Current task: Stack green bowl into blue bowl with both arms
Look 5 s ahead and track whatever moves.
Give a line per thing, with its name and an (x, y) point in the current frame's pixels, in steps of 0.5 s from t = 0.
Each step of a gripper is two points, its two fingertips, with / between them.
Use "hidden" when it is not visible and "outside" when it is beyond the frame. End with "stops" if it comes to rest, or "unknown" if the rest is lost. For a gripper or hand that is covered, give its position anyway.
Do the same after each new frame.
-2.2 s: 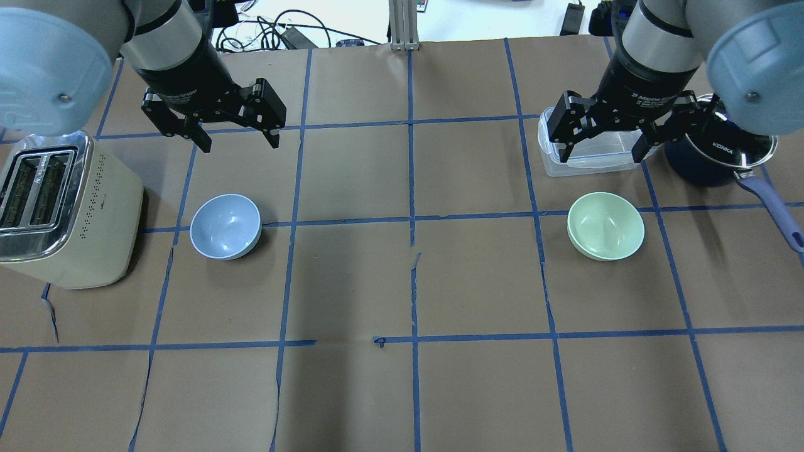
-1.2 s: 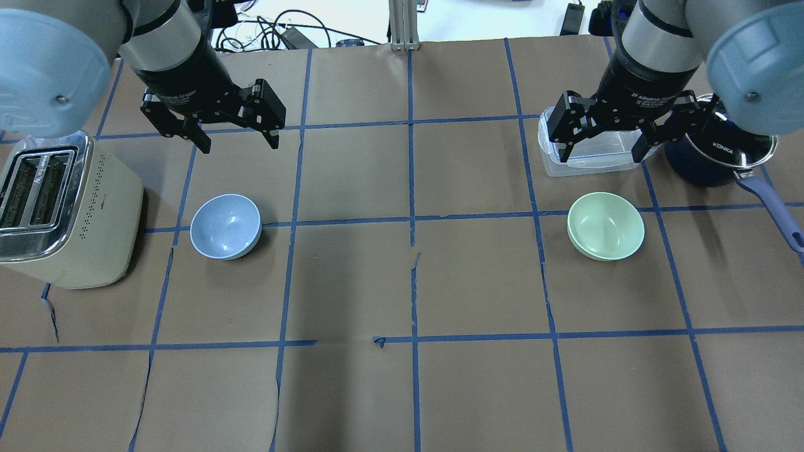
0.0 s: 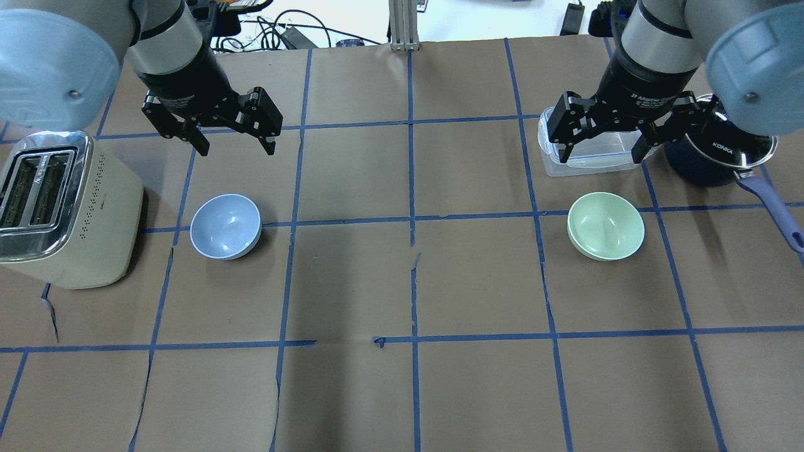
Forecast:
blue bowl: (225, 227) (225, 227) (225, 227) (225, 227) (222, 225) (254, 204) (319, 193) (386, 201) (407, 208) (415, 208) (415, 208)
green bowl: (605, 226) (605, 226) (605, 226) (605, 226) (605, 226) (605, 226) (605, 226) (608, 223) (616, 211) (622, 198) (614, 184)
robot's left gripper: (206, 152)/(268, 152) (216, 171)/(272, 173) (241, 204)/(287, 208) (242, 225)/(277, 232) (251, 230)/(259, 232) (275, 213)/(278, 214) (356, 198)/(358, 198) (418, 213)/(420, 214) (434, 222)/(436, 223) (435, 221)/(445, 225) (397, 172)/(438, 183)
robot's right gripper: (564, 158)/(630, 158) (564, 158)/(631, 158) (573, 159)/(638, 158) (592, 164)/(652, 165) (581, 182)/(635, 184) (565, 194)/(614, 197) (557, 204)/(604, 208) (558, 210)/(597, 213) (575, 208)/(579, 209) (581, 195)/(584, 195) (585, 186)/(587, 186)

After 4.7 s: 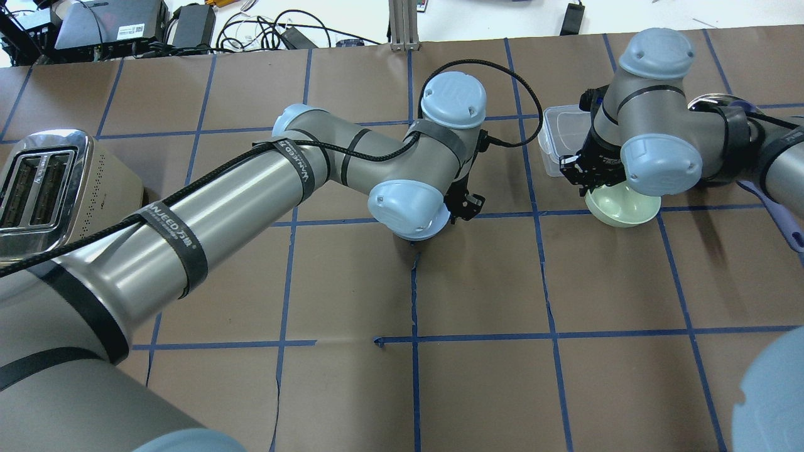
green bowl: (623, 196) (608, 178) (565, 160) (492, 170) (452, 179) (424, 188) (418, 197) (412, 206) stops
robot's left gripper: (430, 209)/(449, 216) (371, 155)/(420, 164) (301, 149)/(359, 153) (237, 147)/(300, 147) (215, 129)/(280, 126) (210, 139)/(276, 138) (212, 136)/(277, 135) (213, 131)/(278, 130) (212, 129)/(277, 128) stops
robot's right gripper: (583, 192)/(585, 192) (581, 179)/(584, 179) (524, 155)/(527, 155) (456, 166)/(458, 166) (403, 175)/(406, 176) (389, 183)/(391, 183) (388, 186)/(390, 187) (373, 176)/(404, 178) (403, 133)/(452, 140) (497, 116)/(552, 116) (539, 144)/(598, 143)

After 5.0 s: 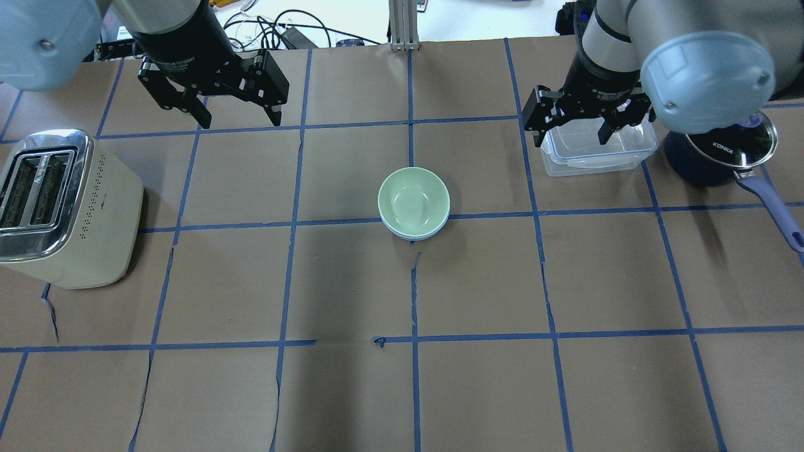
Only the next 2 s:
robot's right gripper: (538, 141)/(597, 140) (551, 155)/(615, 153) (553, 148)/(618, 145) stops

